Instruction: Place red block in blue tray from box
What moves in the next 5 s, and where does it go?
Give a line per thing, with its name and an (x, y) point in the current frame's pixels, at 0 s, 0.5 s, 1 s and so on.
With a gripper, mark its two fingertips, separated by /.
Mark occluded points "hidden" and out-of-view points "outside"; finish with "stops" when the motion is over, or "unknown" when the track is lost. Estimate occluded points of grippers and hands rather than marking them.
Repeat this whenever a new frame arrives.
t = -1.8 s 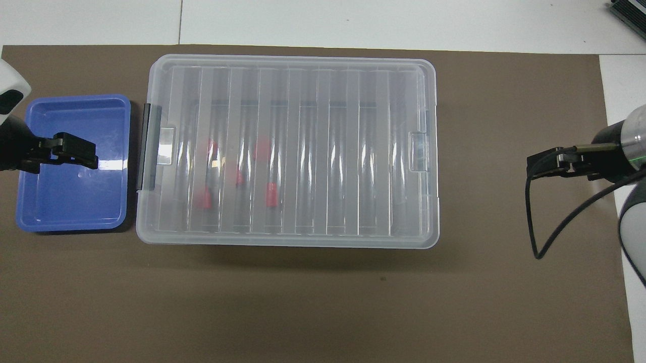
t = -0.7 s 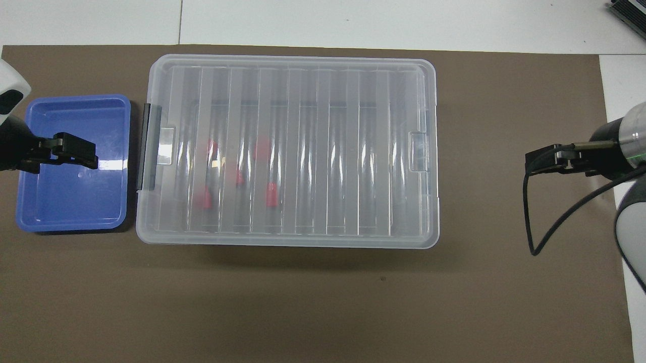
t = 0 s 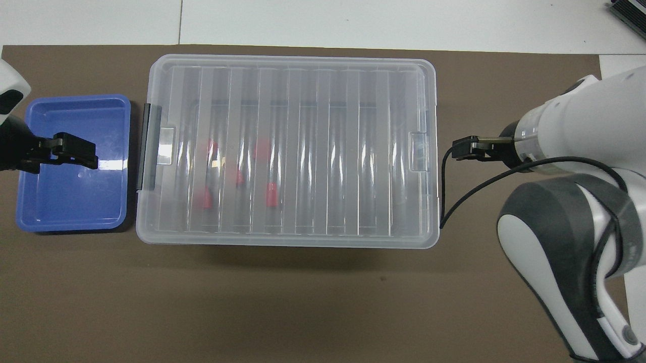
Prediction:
clear plastic box lid: (291, 150) (291, 150) (291, 150) (294, 150) (312, 150) (346, 150) (379, 151) (395, 152) (399, 152) (394, 152) (394, 152)
robot's left gripper: (91, 161)/(36, 166) (91, 161)/(36, 166) (91, 161)/(36, 166) (91, 161)/(36, 166) (91, 161)/(36, 166) (91, 161)/(36, 166) (95, 118)/(49, 143) (176, 106)/(141, 138) (211, 126)/(176, 150) (234, 151)/(199, 165) (237, 158)/(203, 170)
robot's right gripper: (511, 158)/(463, 155) (482, 152)/(439, 149) (460, 150)/(419, 149) (465, 151)/(425, 149) (487, 146)/(447, 148) (518, 140)/(479, 147) (551, 137)/(514, 150) (566, 139)/(531, 156) (554, 141)/(517, 155) (540, 152)/(496, 158) (562, 163)/(514, 164)

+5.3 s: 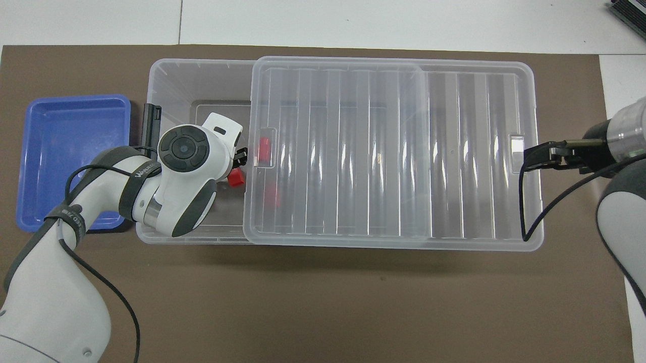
red block: (234, 174) (236, 175) (237, 175) (237, 175) (233, 173) (178, 164) (102, 158) (31, 154) (50, 143) (62, 146) (75, 159)
robot's left gripper: (240, 160)/(206, 172) (247, 163)/(214, 173) (250, 164)/(218, 173) (241, 167)/(229, 170) (240, 165)/(227, 168) (203, 151)/(189, 157) (106, 150)/(88, 154) (43, 145)/(26, 144) (60, 134)/(44, 133) (71, 138)/(57, 138) (85, 150)/(72, 148)
robot's right gripper: (580, 168)/(528, 165) (595, 173)/(540, 167) stops

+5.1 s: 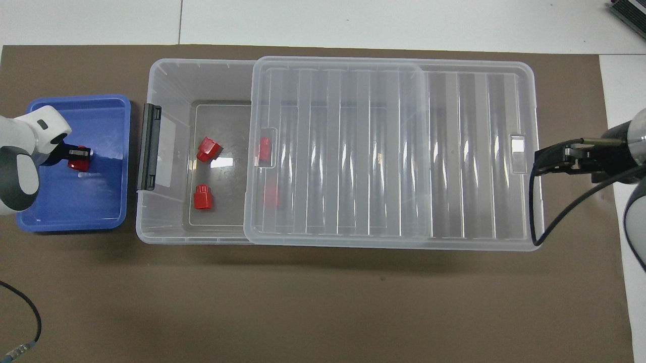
clear plastic box lid: (394, 152) (394, 152) (394, 152) (394, 152) (394, 152) (394, 152) (366, 152) (336, 152) (311, 151) (298, 151) (296, 151)
robot's left gripper: (87, 154)/(74, 153) (88, 159)/(75, 159) (96, 159)/(83, 160) (108, 159)/(73, 160) (74, 142)/(31, 143) (45, 160)/outside (55, 164)/(0, 161) (72, 165)/(14, 157) (65, 164)/(7, 158) (60, 164)/(1, 159) (56, 164)/outside
robot's right gripper: (592, 176)/(538, 170) (590, 175)/(546, 169) (574, 169)/(573, 168) (578, 160)/(578, 160) (560, 149)/(560, 149) (546, 145)/(546, 145) (516, 145)/(516, 145) (480, 148)/(479, 148) (455, 153)/(455, 153) (445, 156)/(444, 156) (443, 157)/(443, 157)

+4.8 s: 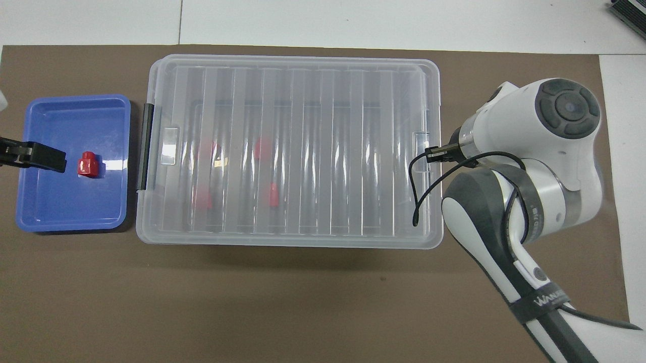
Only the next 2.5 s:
robot's right gripper: (443, 156)/(443, 157) (448, 155)/(447, 155) (514, 159)/(495, 158) (582, 167)/(531, 160) (606, 169)/(551, 162) (607, 172)/(551, 167)

